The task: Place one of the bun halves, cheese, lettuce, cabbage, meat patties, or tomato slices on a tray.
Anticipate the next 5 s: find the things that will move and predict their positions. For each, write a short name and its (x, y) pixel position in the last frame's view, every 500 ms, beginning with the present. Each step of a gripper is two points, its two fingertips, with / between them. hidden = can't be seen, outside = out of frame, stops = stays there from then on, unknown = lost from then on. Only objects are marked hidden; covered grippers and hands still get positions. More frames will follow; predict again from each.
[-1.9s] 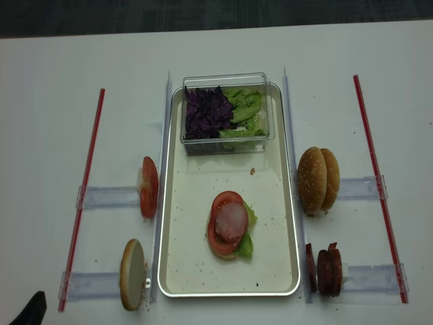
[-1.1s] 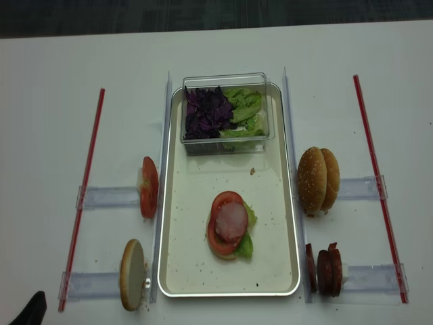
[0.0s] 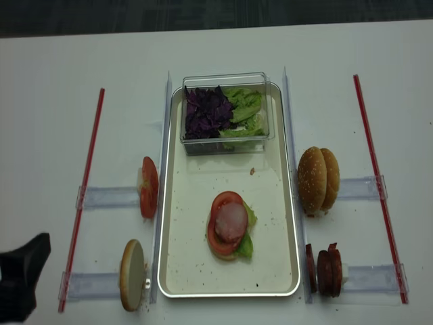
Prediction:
black robot gripper: (0, 227)/(46, 234) (20, 142)/(64, 140) (49, 106)/(91, 109) (67, 83)/(108, 88) (77, 94)/(117, 98) (87, 105)/(127, 108) (104, 108)/(142, 113) (124, 107)/(162, 116) (150, 111)/(185, 126) (172, 119)/(206, 138) (179, 120)/(213, 141)

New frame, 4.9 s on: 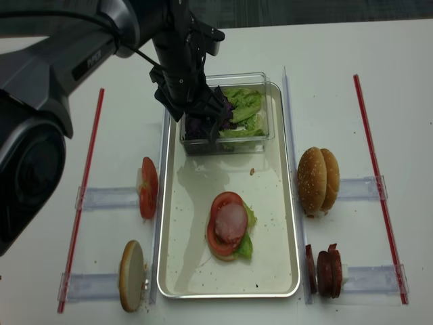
black robot gripper: (178, 122)/(212, 143) (183, 108)/(217, 131) (187, 98)/(220, 119) (189, 95)/(221, 114) (190, 101)/(220, 119) (191, 110)/(218, 127) (195, 114)/(215, 127) (200, 113)/(209, 118) (202, 114)/(207, 116) (202, 114)/(207, 116) (201, 107)/(206, 110)

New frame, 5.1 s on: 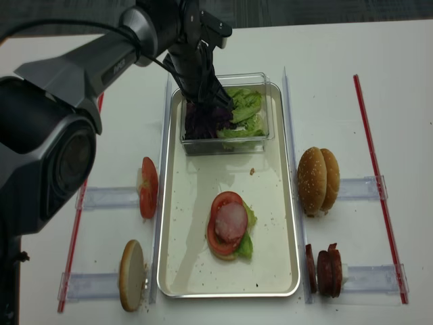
purple cabbage piece: (204, 115) (204, 104) (210, 84) (210, 83) (210, 69) (212, 63) (210, 75) (215, 104) (221, 156) (223, 223) (224, 224)
black robot gripper: (201, 105)/(206, 108) (203, 88)/(208, 90) (209, 70)/(215, 72) (210, 70)/(216, 73) (212, 56)/(217, 58) (212, 47)/(218, 49) (210, 58)/(216, 61) (218, 87)/(224, 91) (224, 137)/(230, 141) (226, 208)/(233, 212) (227, 209)/(233, 214)

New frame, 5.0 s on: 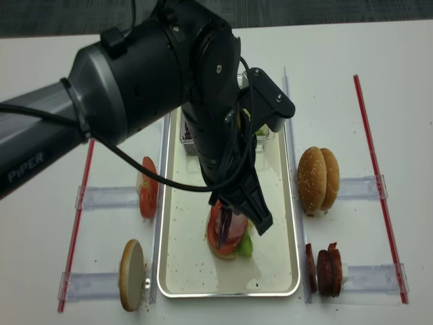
purple cabbage piece: (224, 225) (223, 220) (222, 215) (222, 216) (222, 221) (222, 222) (222, 222) (222, 222) (222, 223) (226, 225) (232, 225)
black robot gripper: (227, 210)/(233, 214) (227, 205)/(233, 209) (227, 200)/(233, 204) (227, 202)/(234, 206) (229, 208)/(236, 213) (229, 210)/(236, 214) (229, 210)/(236, 214) (229, 210)/(235, 214) (228, 209)/(236, 215) (224, 204)/(240, 219) (219, 197)/(245, 224)

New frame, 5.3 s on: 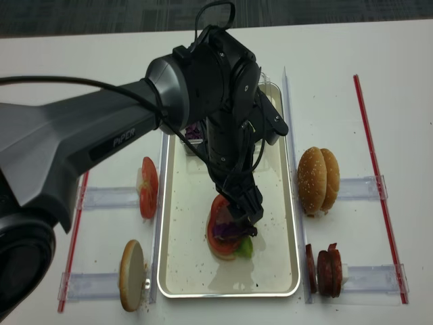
black robot gripper: (216, 192)/(248, 227) (216, 191)/(247, 227) (224, 175)/(253, 208) (226, 163)/(258, 196) (227, 155)/(259, 189) (199, 129)/(233, 155) (143, 103)/(180, 121) (82, 79)/(123, 89) (62, 77)/(104, 83) (55, 73)/(99, 80) (38, 65)/(85, 73)

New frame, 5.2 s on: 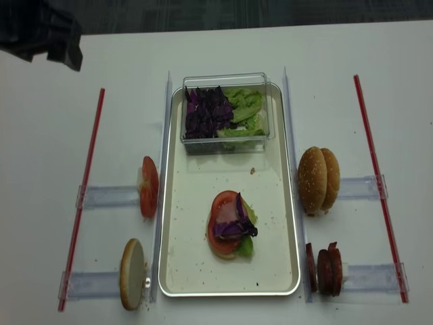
black robot gripper: (30, 62)/(78, 70) (9, 123)/(53, 127) (0, 186)/(31, 183) (8, 250)/(55, 259) (16, 278)/(69, 292) (19, 276)/(72, 289) (5, 275)/(61, 289) (0, 284)/(49, 293) (0, 287)/(46, 295) stops

